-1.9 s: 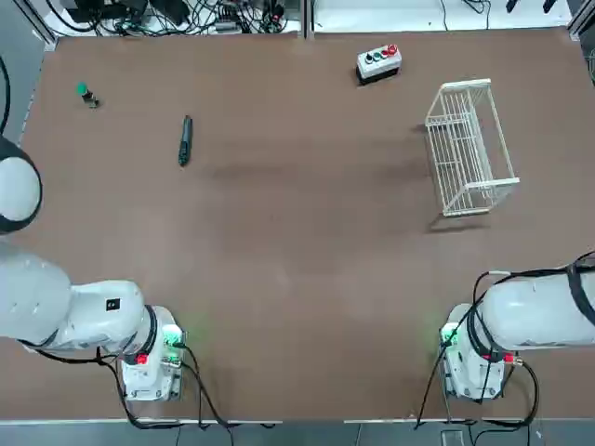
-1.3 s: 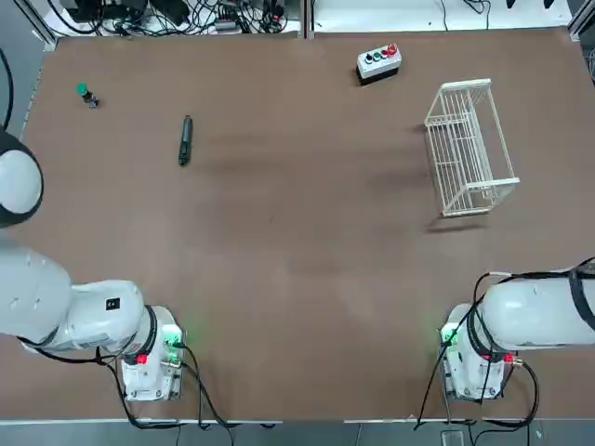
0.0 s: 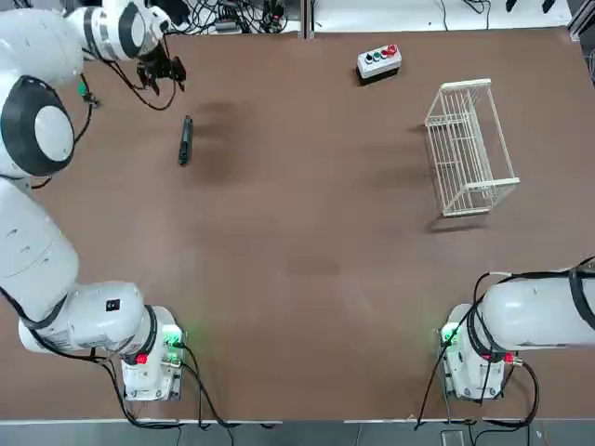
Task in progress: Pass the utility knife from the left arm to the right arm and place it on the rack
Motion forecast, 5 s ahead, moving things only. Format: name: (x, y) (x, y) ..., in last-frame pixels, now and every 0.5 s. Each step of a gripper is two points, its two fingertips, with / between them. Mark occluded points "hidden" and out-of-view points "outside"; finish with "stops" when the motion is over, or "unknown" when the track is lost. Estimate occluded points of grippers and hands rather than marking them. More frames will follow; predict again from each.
dark green utility knife: (185, 140) (185, 140) (185, 140) (185, 140) (185, 140) (185, 140) (185, 140) (186, 139) (186, 132) (201, 97) (237, 68)
left gripper: (158, 95)/(183, 91) (163, 113)/(187, 111) (167, 126)/(191, 124) (171, 129)/(193, 127) (176, 132)/(196, 130) (179, 134)/(195, 132) (182, 134)/(193, 133) (182, 132)/(192, 131) (181, 125)/(190, 124) (194, 92)/(204, 89) (227, 67)/(234, 61)
right gripper: (509, 12)/(545, 13) (504, 19)/(541, 20) (501, 24)/(537, 25) (498, 26)/(534, 27) (495, 28)/(531, 29) (493, 28)/(529, 29) (493, 27)/(529, 28) (496, 26)/(532, 27) (498, 24)/(534, 25) (478, 32)/(511, 24) (441, 42)/(453, 26)

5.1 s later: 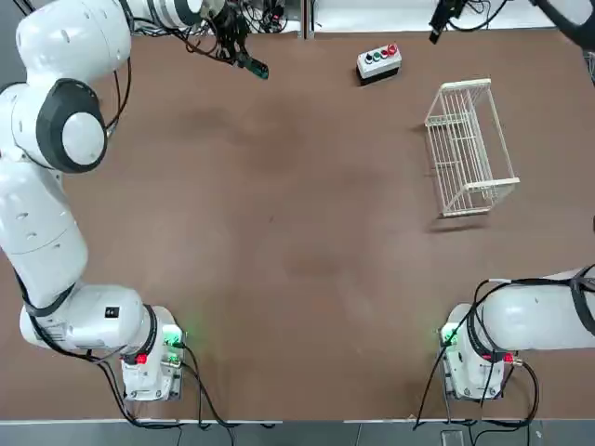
dark green utility knife: (245, 62) (262, 49) (281, 41) (290, 41) (293, 45) (294, 46) (293, 43) stops
left gripper: (234, 62)/(241, 56) (250, 52)/(255, 43) (269, 46)/(272, 36) (279, 47)/(280, 37) (281, 50)/(283, 40) (282, 52)/(284, 42) (280, 48)/(282, 38) (279, 47)/(281, 36) (278, 47)/(280, 35) (277, 49)/(280, 29) (250, 35)/(255, 14)
right gripper: (433, 44)/(440, 27) (395, 44)/(403, 26) (341, 46)/(349, 25) (311, 52)/(317, 26) (304, 62)/(308, 34) (303, 61)/(306, 38) (304, 60)/(306, 38) (304, 58)/(306, 37) stops

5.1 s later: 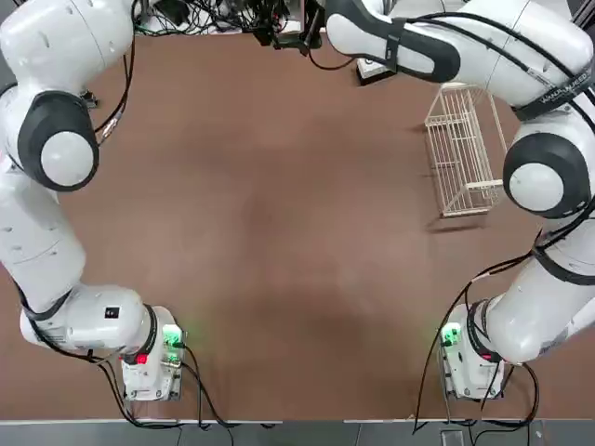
dark green utility knife: (292, 40) (324, 31) (392, 47) (469, 70) (469, 91) (469, 113) (468, 116) (467, 119) (466, 124) stops
right gripper: (304, 54)/(306, 37) (330, 43)/(333, 28) (392, 57)/(397, 44) (464, 77)/(470, 66) (464, 98)/(471, 88) (464, 119)/(471, 110) (464, 124)/(470, 113) (463, 127)/(470, 118) (462, 134)/(470, 125) (463, 139)/(470, 126) (460, 140)/(468, 122)

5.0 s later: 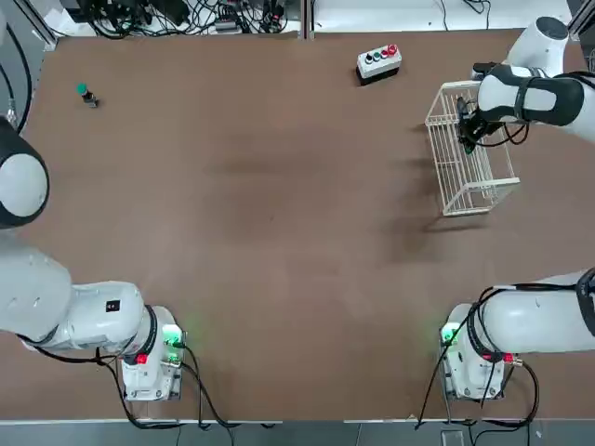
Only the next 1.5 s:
right gripper: (460, 140)/(468, 122) (462, 128)/(475, 112) (484, 78)/(515, 77) (507, 28)/(541, 26)

